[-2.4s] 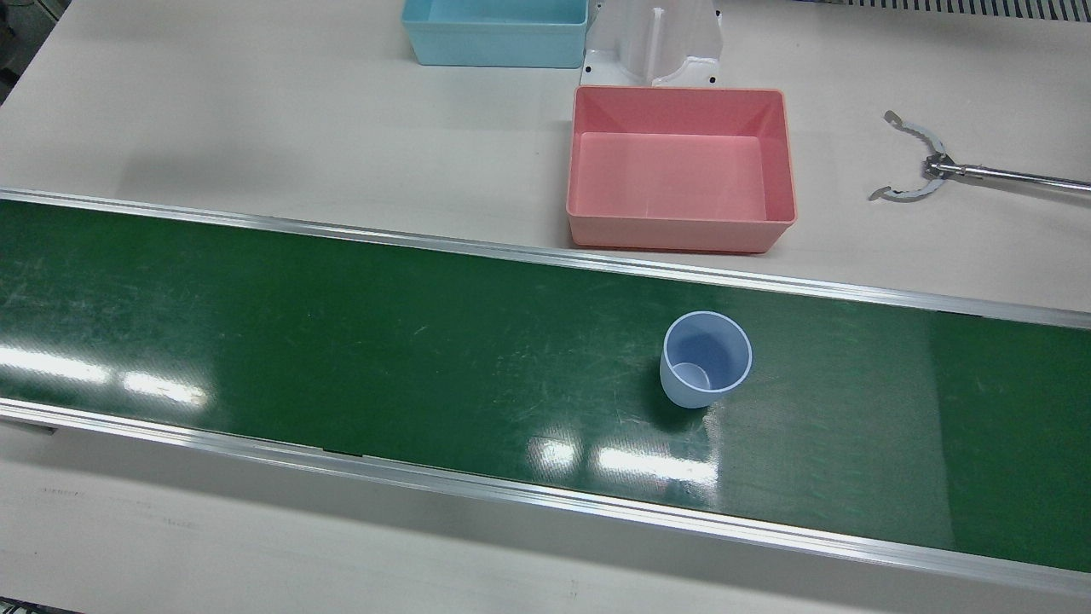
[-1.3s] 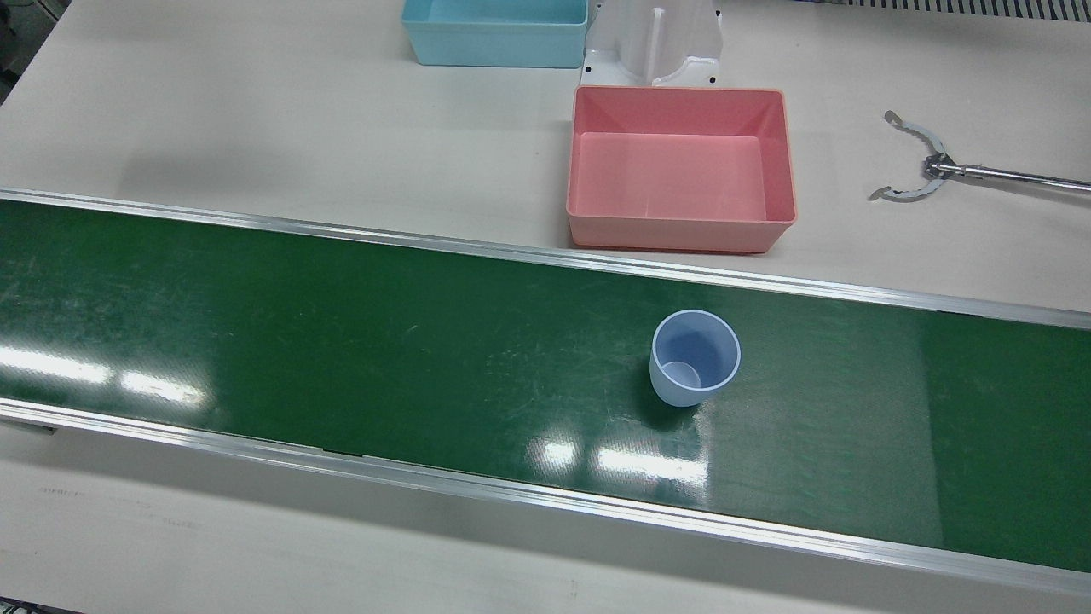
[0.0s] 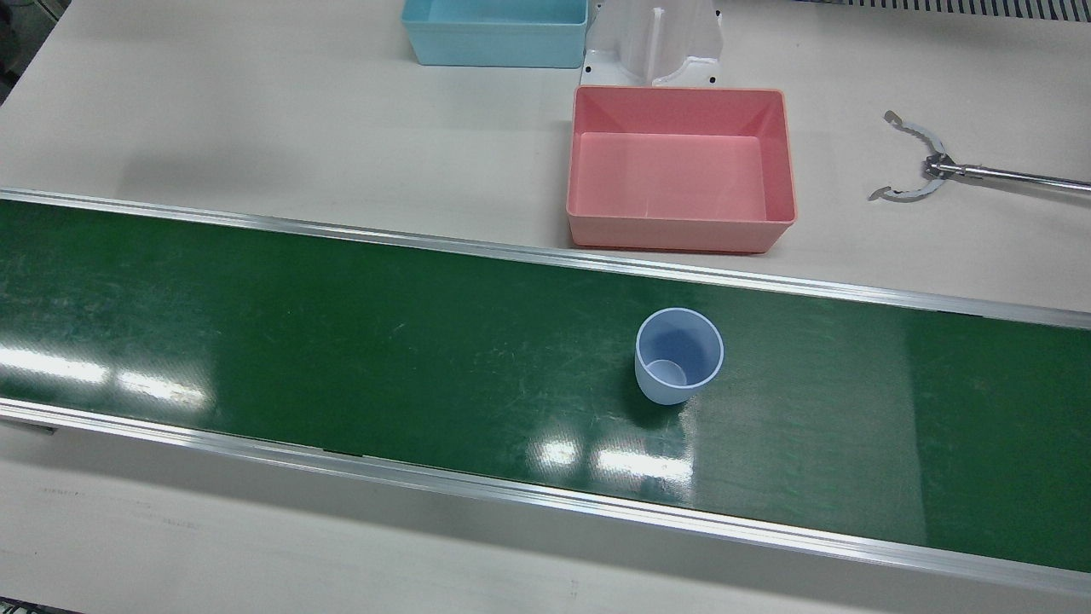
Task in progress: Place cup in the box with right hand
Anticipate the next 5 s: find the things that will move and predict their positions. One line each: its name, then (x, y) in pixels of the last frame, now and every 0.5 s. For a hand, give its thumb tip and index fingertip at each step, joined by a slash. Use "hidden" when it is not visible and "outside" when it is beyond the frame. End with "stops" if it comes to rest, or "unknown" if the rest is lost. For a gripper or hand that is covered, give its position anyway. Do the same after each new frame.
light blue plastic cup: (677, 355) (670, 354) (663, 353) (658, 353) (655, 353) (649, 352) (640, 351) (633, 350) (628, 350) (622, 349) (617, 348)
white five-fingered robot hand: outside outside outside (26, 123)/(0, 213) (30, 125)/(0, 217) (41, 130)/(0, 223) (55, 136)/(0, 232) (65, 140)/(0, 237) stops

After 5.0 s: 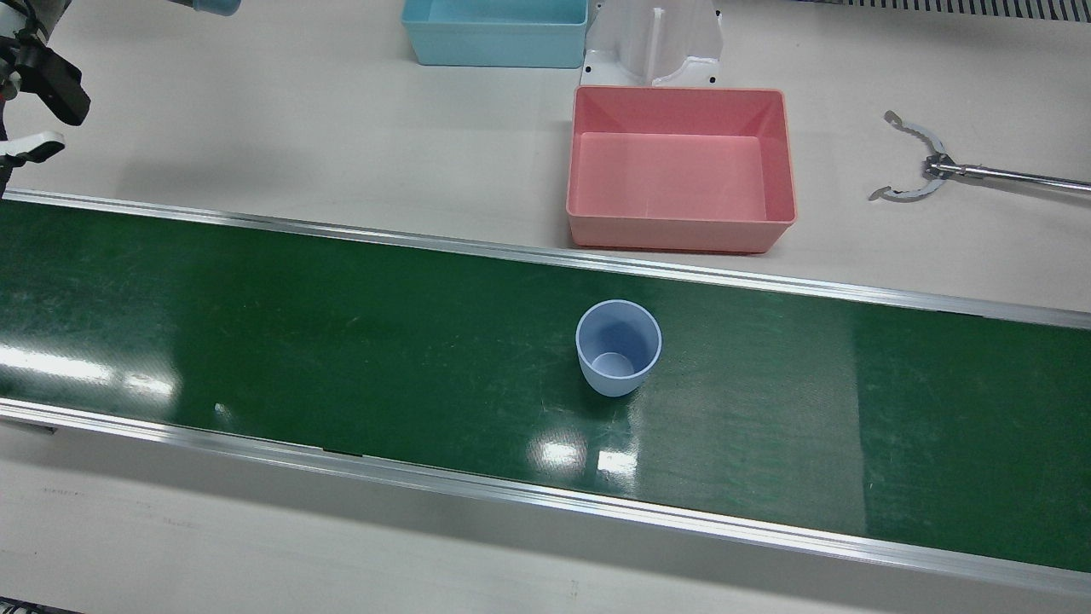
light blue plastic cup: (617, 348) (612, 347) (607, 346) (599, 346) (591, 345) (585, 344) (580, 343) (575, 342) (571, 342) (566, 341) (560, 340)

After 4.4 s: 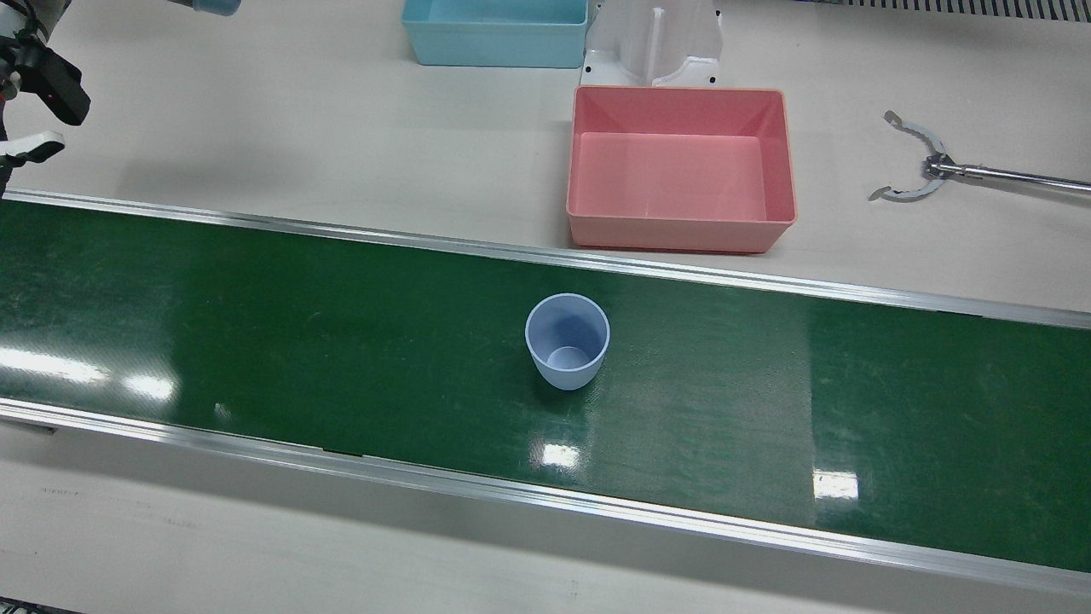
light blue plastic cup: (568, 341) (561, 340) (555, 339) (547, 338) (541, 338) (536, 338) (531, 337) (526, 336) (520, 335) (514, 335) (508, 334)

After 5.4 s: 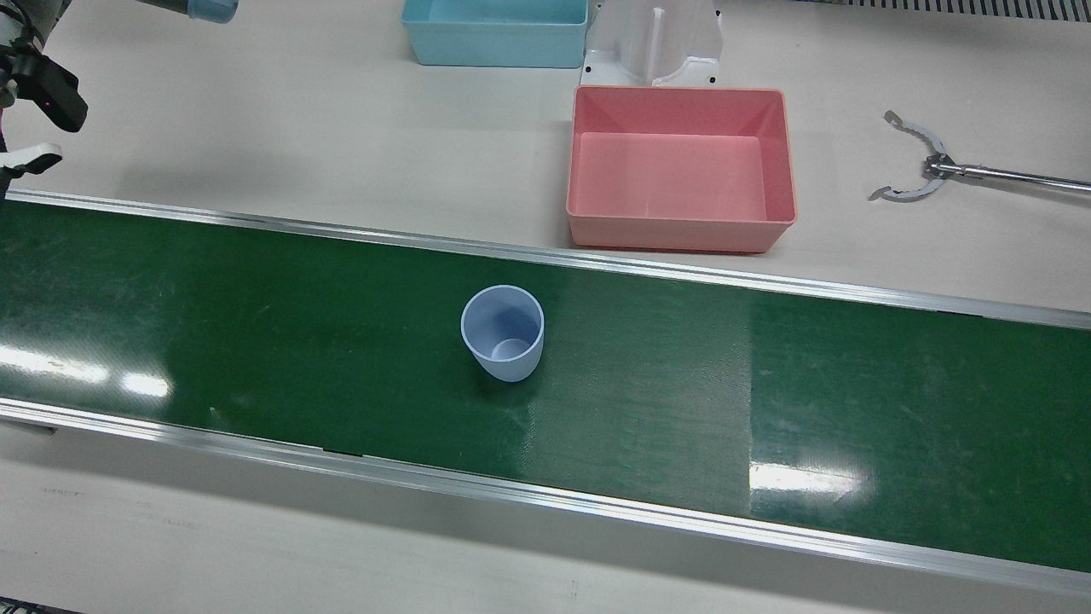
light blue plastic cup: (503, 333) (496, 332) (490, 331) (485, 330) (480, 330) (475, 329) (468, 328) (461, 328) (457, 327) (453, 326) (447, 326)
white five-fingered robot hand: (63, 153)/(0, 251) (64, 153)/(0, 251) (65, 153)/(0, 251) (64, 153)/(0, 251) (63, 153)/(0, 251) (64, 154)/(0, 252) (68, 155)/(0, 254) (71, 157)/(0, 257) (55, 134)/(0, 227) (35, 107)/(0, 192) (22, 70)/(0, 150)

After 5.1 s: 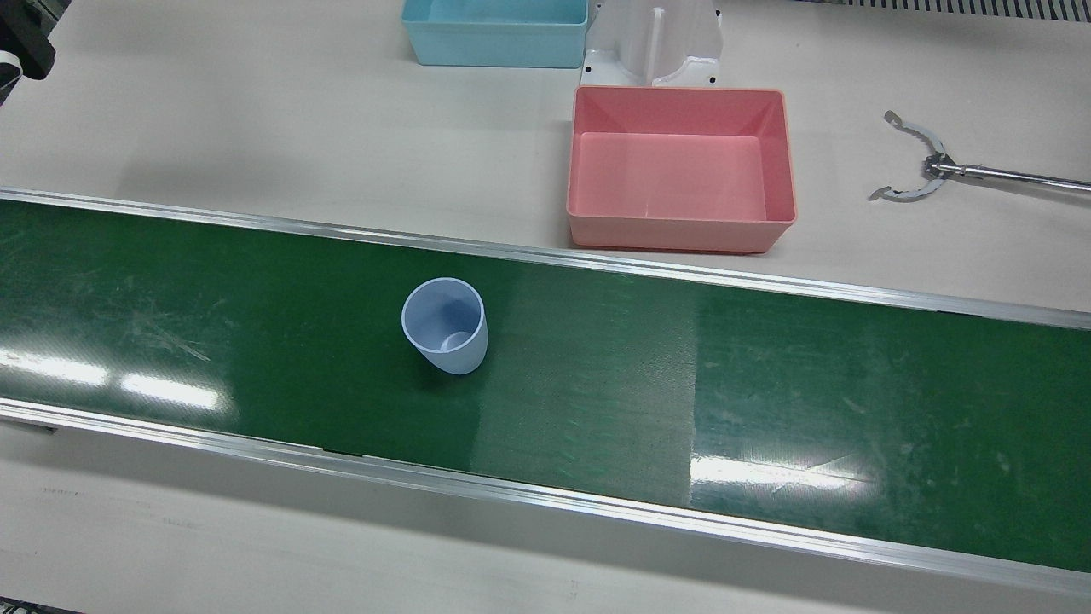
light blue plastic cup: (447, 326) (443, 325) (439, 324) (433, 324) (426, 322) (419, 321) (414, 321) (409, 321) (404, 320) (399, 319) (395, 319)
white five-fingered robot hand: (20, 65)/(0, 145) (28, 67)/(0, 148) (35, 69)/(0, 152) (84, 98)/(45, 190) (180, 157)/(141, 266) (275, 216)/(238, 343) (336, 249)/(298, 383) (357, 252)/(320, 381) (379, 256)/(344, 383) (402, 261)/(373, 388) (419, 264)/(394, 391)

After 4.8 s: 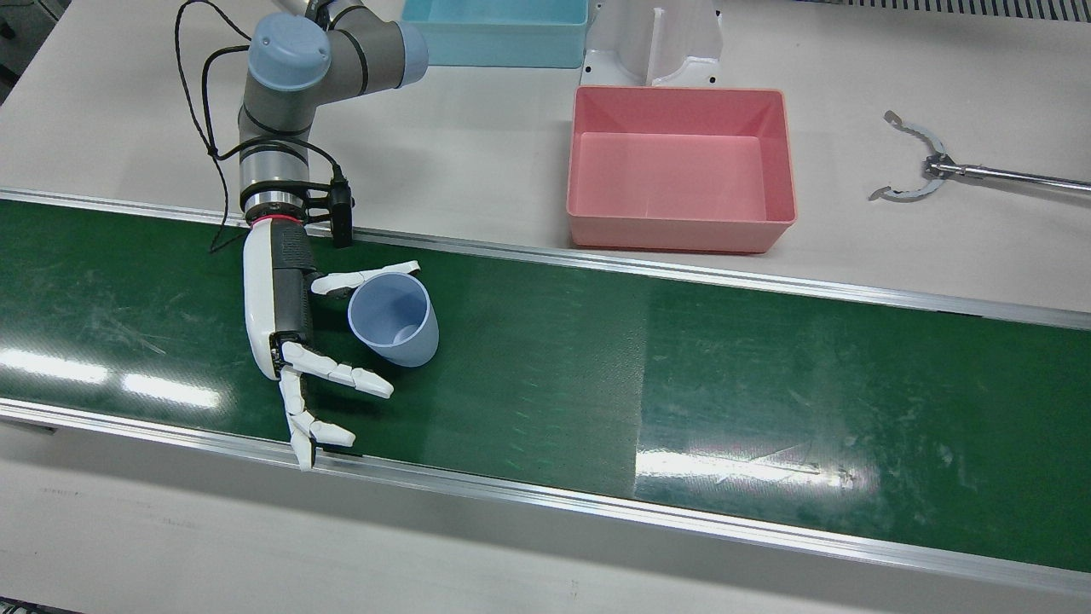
light blue plastic cup: (395, 319) (394, 318) (392, 317) (402, 300) (413, 281) (424, 262) (531, 133) (598, 82) (625, 102) (644, 132) (662, 162)
white five-fingered robot hand: (418, 264)/(392, 392) (423, 262)/(398, 390) (428, 259)/(404, 387) (441, 248)/(421, 364) (455, 235)/(440, 339) (470, 223)/(459, 314) (539, 87)/(578, 169) (590, 34)/(648, 107) (619, 49)/(667, 116) (618, 35)/(663, 119) (617, 21)/(659, 121)

